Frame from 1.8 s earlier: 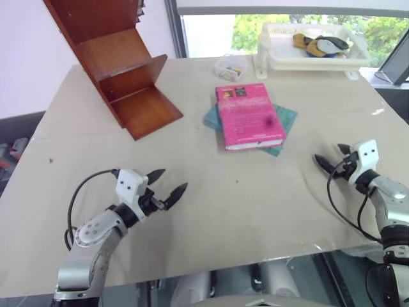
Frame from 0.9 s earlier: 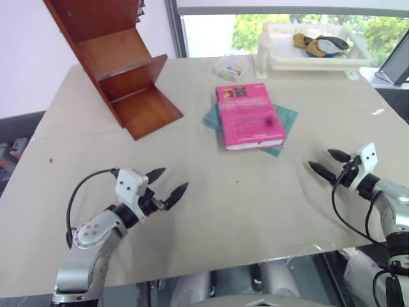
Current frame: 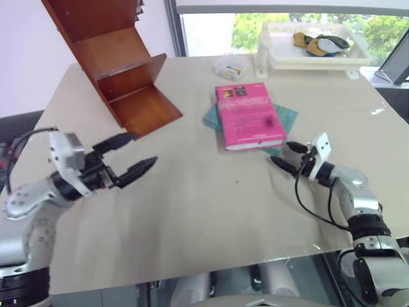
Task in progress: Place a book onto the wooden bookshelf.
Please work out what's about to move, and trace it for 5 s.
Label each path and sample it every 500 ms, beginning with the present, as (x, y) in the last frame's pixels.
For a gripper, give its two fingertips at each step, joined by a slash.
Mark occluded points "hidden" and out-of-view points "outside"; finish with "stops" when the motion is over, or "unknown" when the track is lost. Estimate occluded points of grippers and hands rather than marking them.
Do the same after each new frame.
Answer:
pink book: (249, 116) (236, 116) (227, 115) (224, 122) (224, 127) (224, 127) (224, 127) (222, 126) (219, 125) (212, 134) (213, 139)
teal book: (251, 120) (242, 121) (236, 120) (234, 127) (234, 131) (234, 131) (234, 131) (232, 131) stops
left gripper: (139, 134)/(158, 157) (130, 133)/(150, 157) (127, 133)/(148, 158) (127, 134)/(148, 160) (127, 135)/(147, 160) (126, 135)/(146, 161) (128, 134)/(147, 159) (127, 134)/(146, 159) (120, 138)/(140, 163) (116, 141)/(137, 166) (115, 140)/(137, 165)
right gripper: (286, 143)/(270, 157) (260, 153)/(246, 169) (244, 156)/(230, 175) (237, 165)/(226, 188) (236, 185)/(232, 214) (275, 166)/(267, 191) (292, 124)/(276, 140) (279, 104)/(259, 112) (262, 106)/(243, 112) (244, 108)/(229, 122) (242, 108)/(230, 128)

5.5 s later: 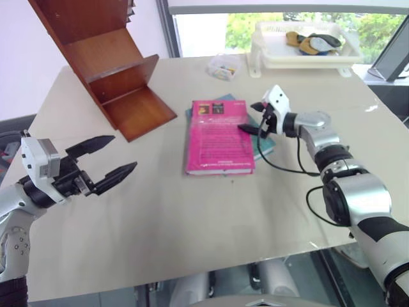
pink book: (220, 137) (225, 136) (231, 135) (234, 135) (236, 134) (239, 111) (259, 65) (260, 32) (203, 39) (146, 46) (134, 49)
teal book: (229, 133) (235, 132) (241, 131) (243, 132) (244, 132) (245, 132) (244, 132) (243, 132) (243, 131) (242, 131) (235, 131)
left gripper: (116, 137)/(137, 162) (135, 135)/(154, 154) (166, 136)/(181, 147) (204, 134)/(208, 145) (223, 134)/(221, 144) (223, 117)/(221, 126) (234, 69)/(235, 82) (229, 27)/(233, 44) (187, 31)/(191, 47) (144, 35)/(148, 51) (130, 40)/(135, 55)
right gripper: (250, 106)/(237, 126) (278, 125)/(269, 149) (311, 150)/(304, 179) (331, 153)/(319, 182) (342, 157)/(327, 186) (348, 154)/(335, 181) (356, 142)/(346, 165) (357, 128)/(354, 148) (350, 117)/(348, 137) (343, 107)/(342, 127) (340, 93)/(340, 114)

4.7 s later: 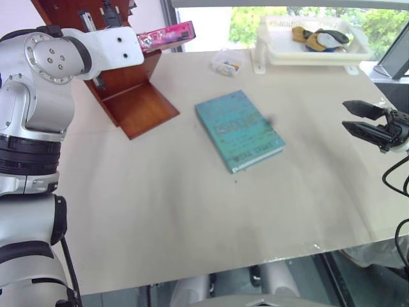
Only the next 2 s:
left gripper: (135, 37)/(140, 52) (127, 39)/(133, 56) (116, 31)/(128, 57) (75, 12)/(107, 45) (129, 22)/(155, 50)
right gripper: (342, 103)/(341, 123) (340, 91)/(339, 112) (343, 93)/(342, 114) (355, 103)/(354, 123) (364, 120)/(364, 140)

